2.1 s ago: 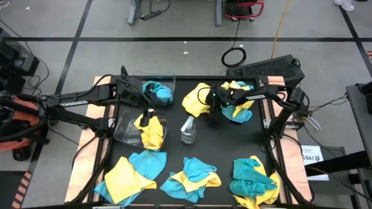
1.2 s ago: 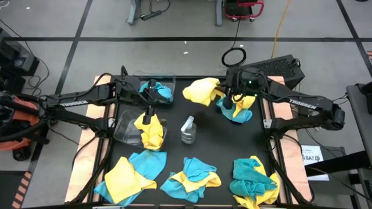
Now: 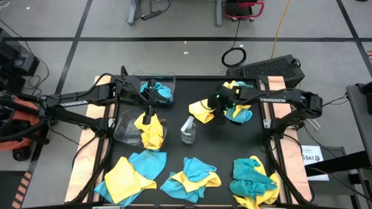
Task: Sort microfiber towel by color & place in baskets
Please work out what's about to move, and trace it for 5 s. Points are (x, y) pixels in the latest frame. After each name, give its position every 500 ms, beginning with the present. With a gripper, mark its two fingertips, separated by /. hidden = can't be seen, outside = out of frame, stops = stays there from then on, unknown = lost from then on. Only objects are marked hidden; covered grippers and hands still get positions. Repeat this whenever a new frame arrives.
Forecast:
yellow microfiber towel: (206, 109) (205, 110) (205, 109) (203, 92) (202, 87) (199, 92) (196, 95) (190, 92) (175, 91) (159, 98) (147, 109)
left gripper: (162, 109)/(164, 96) (164, 109)/(166, 95) (165, 109)/(167, 95) (171, 105)/(171, 90) (178, 101)/(178, 85) (190, 101)/(189, 83) (198, 102)/(196, 89) (188, 95)/(187, 90) (166, 91)/(165, 89) (148, 96)/(148, 94) (142, 108)/(141, 106)
right gripper: (206, 113)/(207, 100) (208, 110)/(208, 103) (207, 105)/(207, 102) (209, 83)/(210, 80) (208, 70)/(208, 68) (204, 74)/(204, 71) (198, 77)/(198, 75) (199, 83)/(198, 76) (206, 92)/(206, 80) (213, 99)/(213, 85) (215, 102)/(215, 88)

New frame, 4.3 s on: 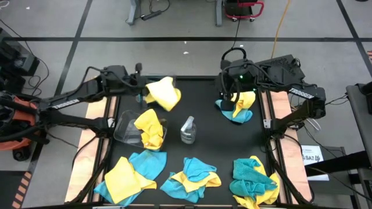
yellow microfiber towel: (163, 93) (151, 105) (139, 116) (127, 128) (128, 128) (128, 129) stops
left gripper: (151, 92)/(151, 89) (144, 104)/(144, 101) (138, 115)/(137, 113) (131, 127)/(131, 125) (132, 128)/(132, 125) (134, 128)/(134, 125) (134, 127)/(135, 122) (135, 128)/(136, 121) (137, 130)/(139, 123) (140, 130)/(141, 123) (142, 130)/(144, 123)
right gripper: (212, 98)/(212, 84) (214, 101)/(214, 87) (217, 103)/(217, 90) (219, 106)/(219, 92) (219, 106)/(219, 92) (219, 106)/(219, 92) (219, 106)/(219, 92) (219, 106)/(219, 92) (218, 106)/(218, 93) (217, 107)/(217, 94) (216, 109)/(216, 95)

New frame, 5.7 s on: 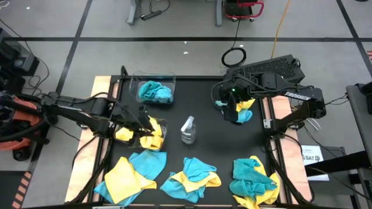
left gripper: (148, 136)/(153, 128) (148, 143)/(155, 135) (148, 147)/(156, 140) (149, 149)/(157, 141) (152, 151)/(158, 142) (155, 153)/(160, 144) (157, 153)/(161, 145) (157, 153)/(162, 145) (157, 153)/(162, 145) (162, 153)/(168, 143) (171, 153)/(178, 140)
right gripper: (217, 112)/(216, 99) (220, 120)/(217, 106) (221, 132)/(217, 118) (220, 145)/(217, 131) (220, 149)/(217, 135) (219, 155)/(214, 143) (214, 165)/(208, 153) (208, 171)/(204, 163) (207, 169)/(205, 165) (206, 166)/(205, 163) (206, 163)/(205, 161)

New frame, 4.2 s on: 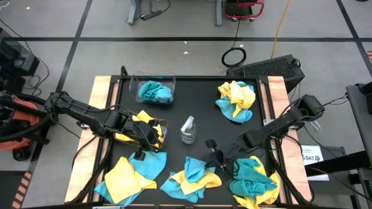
teal microfiber towel: (196, 168) (198, 169) (201, 170) (201, 169) (196, 166) (197, 162) (192, 145) (177, 120) (161, 95) (149, 76) (148, 81)
left gripper: (157, 153)/(162, 145) (166, 153)/(172, 142) (174, 152)/(182, 139) (182, 155)/(192, 140) (185, 164)/(197, 151) (186, 154)/(189, 151) (179, 138)/(180, 135) (168, 116)/(169, 113) (157, 94)/(159, 91) (148, 77)/(150, 75) (146, 83)/(148, 81)
right gripper: (206, 167)/(205, 165) (206, 165)/(205, 162) (206, 162)/(204, 160) (202, 160)/(201, 157) (191, 156)/(190, 154) (192, 154)/(190, 149) (197, 147)/(194, 136) (202, 146)/(199, 134) (207, 144)/(205, 131) (212, 144)/(209, 130) (213, 148)/(210, 133)

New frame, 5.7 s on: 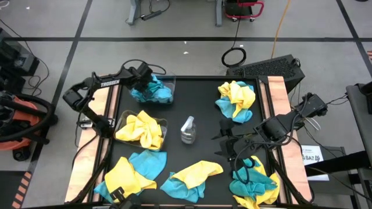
yellow microfiber towel: (197, 174) (197, 174) (197, 174) (197, 174) (197, 174) (195, 174) (193, 175) (193, 172) (194, 167) (196, 162) (198, 157)
left gripper: (144, 92)/(146, 89) (143, 92)/(149, 86) (143, 93)/(152, 83) (142, 97)/(151, 84) (145, 112)/(150, 96) (148, 130)/(156, 116) (152, 148)/(162, 134) (161, 155)/(171, 146) (171, 160)/(181, 147) (179, 160)/(191, 144) (186, 157)/(196, 143)
right gripper: (214, 153)/(210, 139) (214, 154)/(211, 139) (214, 154)/(211, 139) (214, 161)/(210, 147) (212, 171)/(206, 161) (209, 175)/(204, 164) (207, 173)/(204, 168) (204, 168)/(203, 165) (204, 162)/(202, 159) (204, 157)/(202, 154) (201, 153)/(200, 150)

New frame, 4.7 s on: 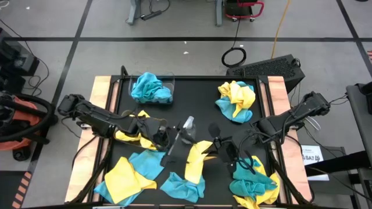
yellow microfiber towel: (197, 160) (198, 155) (199, 155) (195, 161) (174, 140) (157, 125) (154, 126) (152, 128) stops
left gripper: (182, 158)/(195, 143) (189, 156)/(196, 142) (190, 153)/(192, 150) (180, 157)/(182, 154) (155, 142)/(156, 139) (149, 130)/(149, 127) (152, 131)/(153, 128) (154, 133)/(156, 128) (155, 134)/(156, 126) (154, 133)/(156, 126) (153, 131)/(155, 124)
right gripper: (203, 156)/(202, 153) (200, 151)/(199, 149) (198, 149)/(196, 146) (201, 153)/(196, 142) (204, 154)/(200, 140) stops

